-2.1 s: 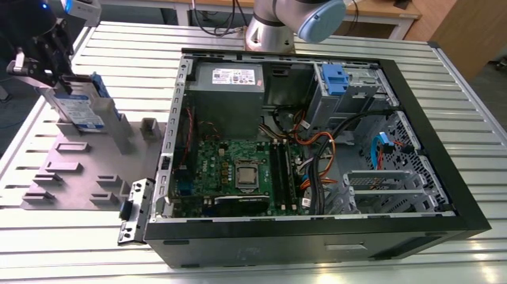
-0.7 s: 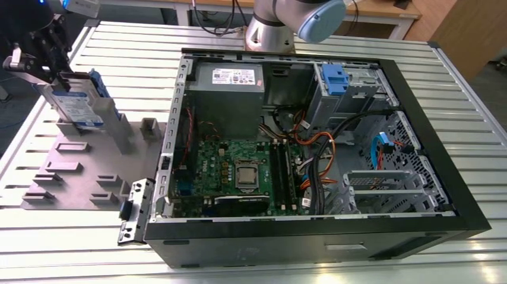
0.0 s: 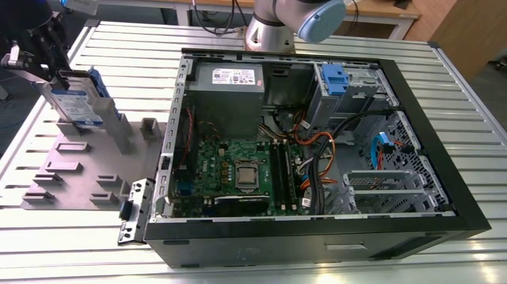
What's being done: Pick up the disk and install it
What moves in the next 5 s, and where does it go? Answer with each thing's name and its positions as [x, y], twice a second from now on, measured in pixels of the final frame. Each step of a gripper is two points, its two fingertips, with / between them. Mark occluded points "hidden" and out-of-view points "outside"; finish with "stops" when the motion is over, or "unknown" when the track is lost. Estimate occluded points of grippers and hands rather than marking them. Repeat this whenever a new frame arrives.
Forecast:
hard disk in blue caddy: [78, 99] [78, 99] [77, 98] [76, 95] [74, 92] [73, 89] [70, 85] [67, 80] [64, 75] [62, 72] [61, 71]
gripper: [72, 84]/[67, 94] [72, 83]/[66, 94] [71, 83]/[66, 93] [70, 81]/[65, 91] [68, 77]/[62, 88] [65, 73]/[59, 83] [63, 68]/[56, 79] [59, 63]/[53, 73] [55, 57]/[49, 67] [51, 50]/[45, 60] [51, 49]/[44, 60]

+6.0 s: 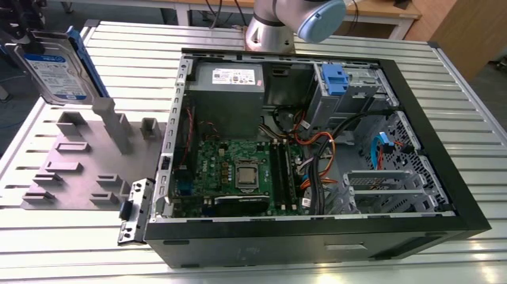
hard disk in blue caddy: [59, 69] [58, 67] [56, 64] [52, 58] [48, 51] [46, 47] [44, 43] [42, 40] [40, 36] stops
gripper: [49, 49]/[42, 59] [49, 49]/[42, 59] [46, 44]/[39, 54] [42, 37]/[34, 47] [37, 28]/[28, 39] [32, 21]/[23, 31] [28, 15]/[19, 25] [24, 9]/[15, 19] [23, 6]/[14, 17] stops

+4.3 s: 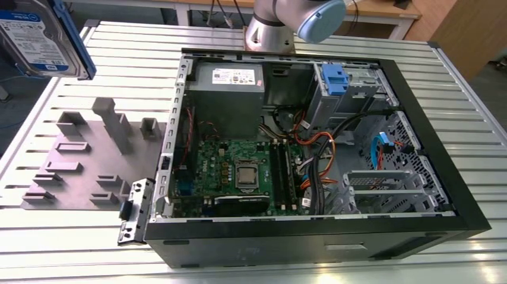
hard disk in blue caddy: [40, 35] [40, 35] [38, 33] [36, 31] [36, 30] [38, 30] [41, 30] [45, 30] [49, 31] [54, 31] [59, 31]
gripper: [23, 6]/[14, 17] [23, 6]/[14, 16] [21, 3]/[12, 14] [19, 0]/[9, 10] outside/[9, 10] outside/[11, 10] outside/[14, 10] outside/[19, 10] [34, 0]/[25, 11] [39, 0]/[30, 11] [45, 1]/[37, 11]

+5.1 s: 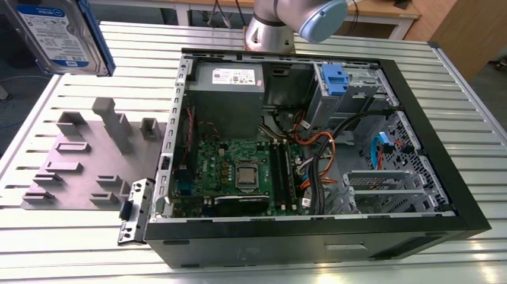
hard disk in blue caddy: [59, 32] [65, 32] [70, 32] [73, 31] [75, 31] [78, 29] [77, 27] [77, 27] [78, 27] [82, 27] [88, 27]
gripper: [46, 1]/[38, 11] [52, 1]/[44, 11] [60, 2]/[52, 12] [66, 2]/[59, 12] [66, 1]/[59, 11] outside/[57, 8] outside/[55, 5] outside/[55, 4] outside/[57, 5] outside/[62, 5] outside/[69, 5]

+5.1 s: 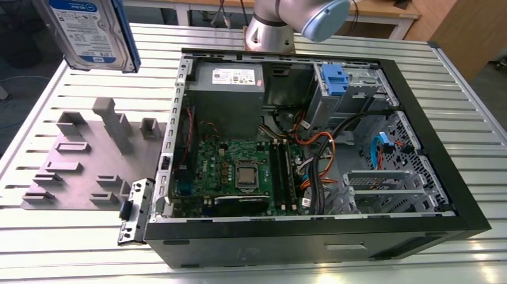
hard disk in blue caddy: [90, 28] [97, 28] [105, 29] [113, 29] [120, 29] [128, 30] [136, 30] [144, 31] [153, 31] [164, 32] [176, 32]
gripper: outside/[71, 5] outside/[80, 6] outside/[88, 6] outside/[97, 6] outside/[105, 7] outside/[115, 7] outside/[124, 8] outside/[133, 8] outside/[144, 9] outside/[165, 10] [178, 0]/[175, 10]

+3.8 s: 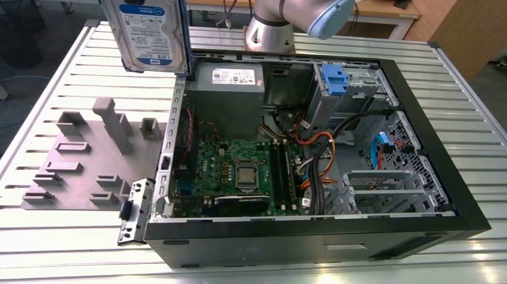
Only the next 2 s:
hard disk in blue caddy: [149, 31] [160, 31] [171, 32] [182, 33] [193, 33]
gripper: outside/[140, 8] outside/[160, 9] outside/[171, 10] [183, 0]/[181, 10] [192, 1]/[190, 11]

